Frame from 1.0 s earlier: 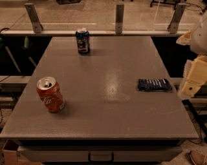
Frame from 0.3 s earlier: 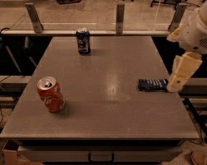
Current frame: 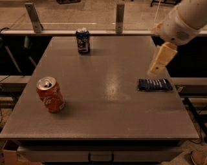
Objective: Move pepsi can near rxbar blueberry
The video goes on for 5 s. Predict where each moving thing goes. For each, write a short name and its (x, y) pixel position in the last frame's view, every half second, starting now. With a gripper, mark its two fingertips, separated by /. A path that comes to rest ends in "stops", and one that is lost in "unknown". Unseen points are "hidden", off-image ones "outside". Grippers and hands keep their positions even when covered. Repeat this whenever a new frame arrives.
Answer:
blue pepsi can: (83, 41) (83, 41) (83, 41) (83, 41) (83, 41) (83, 41) (83, 41) (85, 41) (86, 41) (104, 38) (125, 40)
robot gripper with yellow fingers: (151, 74)/(151, 67) (128, 61)/(129, 54) (118, 56)/(119, 49) (109, 53)/(112, 46) (101, 51)/(105, 44) (90, 46)/(94, 39) (76, 43)/(81, 36) (76, 41)/(81, 35) (76, 39)/(81, 34) (94, 35)/(98, 30) (114, 36)/(118, 31)

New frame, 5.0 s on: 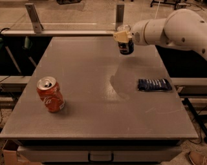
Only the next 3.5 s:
blue pepsi can: (125, 40) (135, 49) (144, 57) (148, 62) stops
robot gripper with yellow fingers: (114, 36)/(118, 31) (124, 44)/(127, 39) (132, 53)/(136, 47) (136, 58)/(139, 52) (134, 62)/(139, 53) (152, 66)/(155, 59) (170, 70)/(172, 65) (182, 72)/(183, 69)

